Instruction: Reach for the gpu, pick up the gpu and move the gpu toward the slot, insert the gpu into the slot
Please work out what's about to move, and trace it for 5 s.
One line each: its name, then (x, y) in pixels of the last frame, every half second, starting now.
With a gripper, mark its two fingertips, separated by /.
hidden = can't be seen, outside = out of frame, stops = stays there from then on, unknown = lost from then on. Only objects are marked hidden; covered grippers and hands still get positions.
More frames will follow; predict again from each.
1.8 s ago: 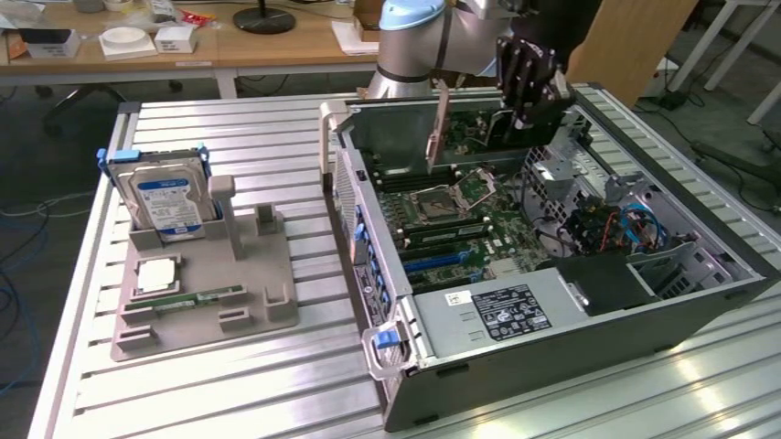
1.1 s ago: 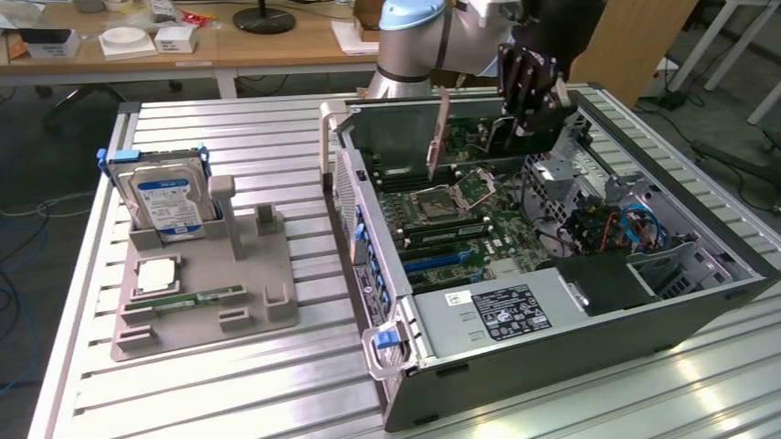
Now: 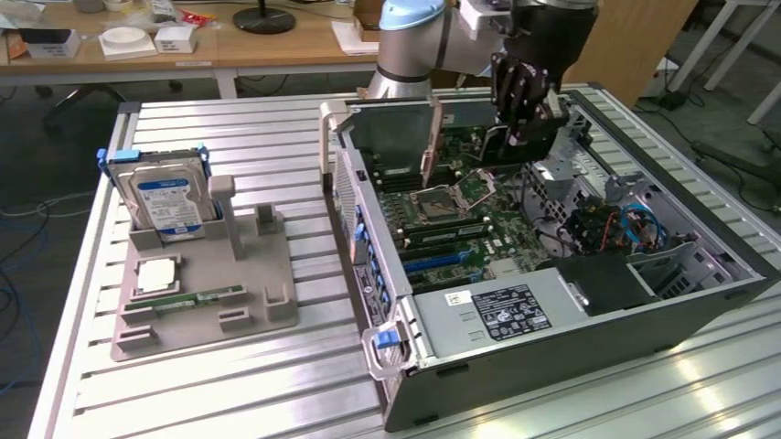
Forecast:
green and black graphics card: (491, 146) (488, 150) (488, 155) (492, 162) (494, 168) (493, 173) (490, 178) (486, 181) (482, 184) (480, 188) (478, 192)
gripper: (499, 148)/(505, 157) (495, 151)/(501, 161) (497, 157)/(503, 167) (501, 164)/(507, 174) (504, 171)/(510, 181) (502, 175)/(508, 186) (499, 179)/(505, 189) (493, 182)/(499, 192) (490, 184)/(495, 194) (489, 190)/(494, 200) (487, 194)/(492, 204)

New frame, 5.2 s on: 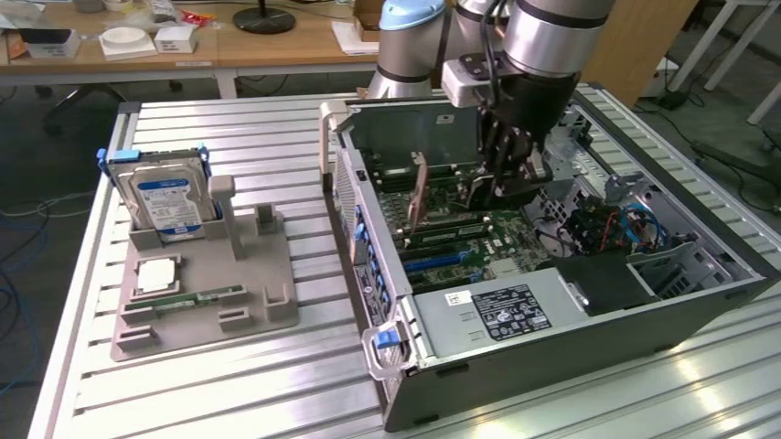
green and black graphics card: (477, 193) (476, 196) (475, 198) (473, 200) (472, 202) (470, 205) (468, 210) (467, 214) stops
gripper: (486, 195)/(491, 205) (484, 197)/(489, 207) (483, 199)/(488, 209) (481, 200)/(487, 210) (480, 203)/(485, 213) (478, 206)/(484, 216) (476, 210)/(482, 221) (475, 215)/(480, 225) stops

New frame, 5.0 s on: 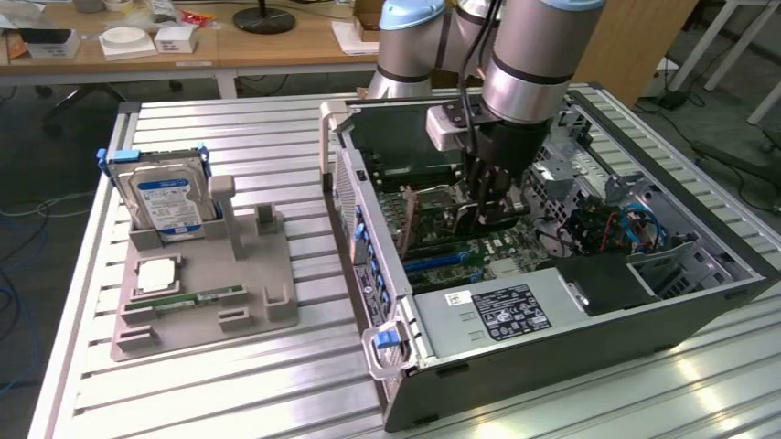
green and black graphics card: (465, 218) (459, 221) (454, 222) (451, 223) (448, 223) (447, 225) (445, 227) (444, 229) (442, 231) stops
gripper: (471, 220)/(476, 230) (464, 222)/(469, 232) (460, 225)/(465, 235) (456, 225)/(461, 235) (456, 224)/(460, 234) (453, 225)/(458, 235) (453, 228)/(458, 238) (452, 230)/(457, 240) (450, 232)/(454, 242) stops

